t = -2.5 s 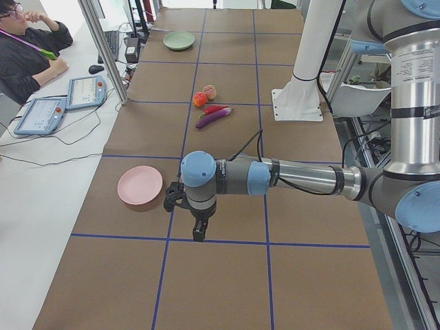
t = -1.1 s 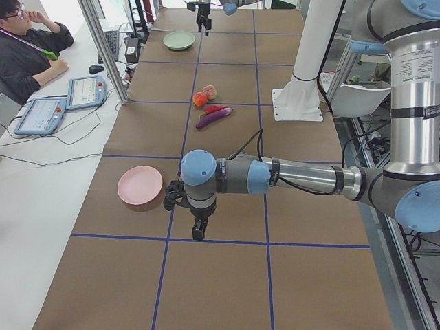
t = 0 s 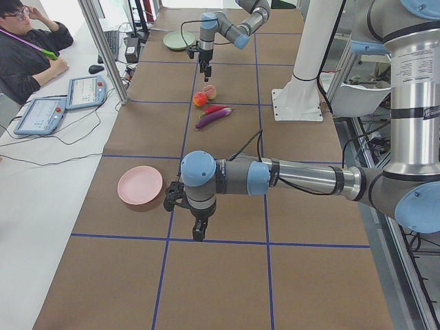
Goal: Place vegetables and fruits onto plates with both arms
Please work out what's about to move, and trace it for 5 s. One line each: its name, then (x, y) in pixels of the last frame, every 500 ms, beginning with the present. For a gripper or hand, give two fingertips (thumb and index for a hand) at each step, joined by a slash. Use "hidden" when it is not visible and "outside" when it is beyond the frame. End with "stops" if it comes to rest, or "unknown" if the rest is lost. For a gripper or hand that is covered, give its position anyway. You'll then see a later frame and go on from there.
pale peach: (210, 92) (210, 92) (210, 92) (203, 82) (191, 63) (186, 51) (180, 39) (178, 38) (176, 43) (172, 43) (172, 43)
robot's right gripper: (204, 80)/(200, 72) (208, 91)/(204, 81) (210, 95)/(205, 84) (209, 94)/(205, 85) (192, 67)/(188, 60) (176, 40)/(172, 34) (178, 35)/(173, 30) (177, 35)/(173, 29) (174, 37)/(170, 31) (178, 61)/(176, 54) (194, 90)/(192, 80)

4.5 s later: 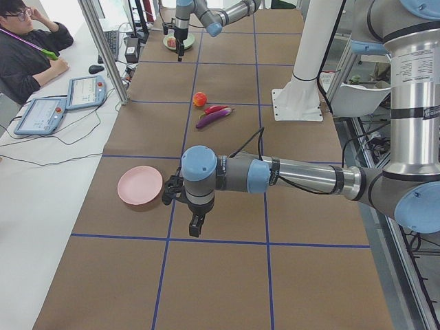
red pomegranate: (199, 99) (199, 99) (199, 99) (196, 96) (189, 88) (175, 61) (172, 30) (175, 30) (180, 32) (185, 33) (180, 33)
robot's left gripper: (197, 233)/(206, 208) (198, 234)/(206, 210) (199, 235)/(206, 210) (198, 234)/(206, 210) (198, 233)/(206, 209) (196, 232)/(205, 208) (195, 231)/(204, 207) (195, 231)/(204, 207) (194, 229)/(203, 205) (185, 219)/(197, 197) (169, 182)/(183, 163)
robot's right gripper: (177, 58)/(175, 51) (193, 89)/(191, 79) (199, 100)/(197, 89) (201, 103)/(198, 93) (191, 92)/(189, 84) (174, 55)/(171, 48) (173, 30)/(169, 25) (176, 28)/(176, 23) (174, 28)/(175, 22) (176, 25)/(176, 19) (186, 17)/(186, 12)

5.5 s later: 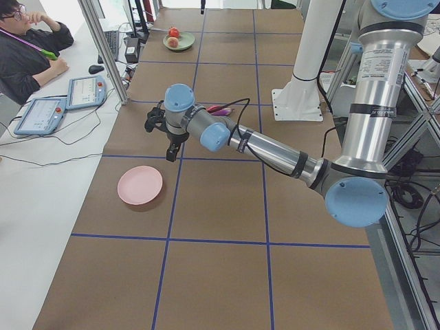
purple eggplant: (214, 118) (214, 118) (214, 118) (213, 118) (212, 118) (211, 118) (183, 133) (165, 149) (155, 163) (146, 177) (145, 177)
robot's left gripper: (176, 152)/(183, 133) (194, 130)/(195, 113) (207, 125)/(202, 112) (209, 125)/(203, 115) (209, 127)/(204, 120) (205, 124)/(202, 120) (179, 133)/(179, 128) (145, 159)/(147, 154) (133, 180)/(137, 175) (127, 172)/(135, 160) (146, 141)/(149, 127)

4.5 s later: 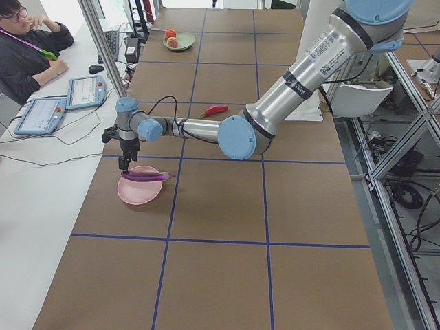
red chili pepper: (214, 111) (214, 111) (214, 111) (214, 111) (213, 111) (194, 117) (175, 123) (154, 144) (133, 175) (131, 186) (133, 190)
robot's left gripper: (127, 174)/(135, 163) (143, 143)/(147, 129) (179, 121)/(177, 109) (205, 118)/(201, 107) (216, 116)/(212, 108) (215, 112)/(213, 109) (188, 116)/(188, 113) (142, 154)/(145, 150) (128, 184)/(131, 179) (127, 184)/(136, 173) (137, 178)/(146, 162)

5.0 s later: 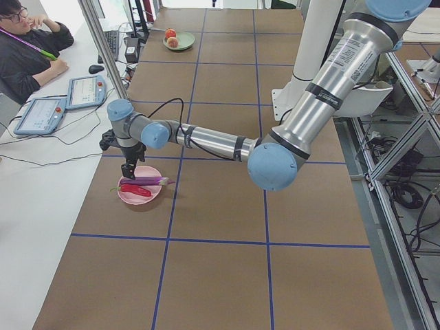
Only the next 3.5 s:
hand on the left: (27, 23)/(25, 21) (27, 23)/(25, 20) (26, 21)/(22, 16) (25, 19)/(20, 13) stops
hand on the right: (55, 58)/(62, 60) (55, 58)/(62, 60) (55, 58)/(62, 60) (55, 58)/(62, 59) (55, 57)/(61, 57) (54, 55)/(59, 55) (52, 53)/(57, 52) (50, 52)/(55, 50)
robot's left gripper: (137, 178)/(146, 162) (168, 188)/(178, 170) (189, 226)/(198, 203) (194, 232)/(201, 208) (196, 228)/(202, 204) (194, 218)/(201, 194) stops

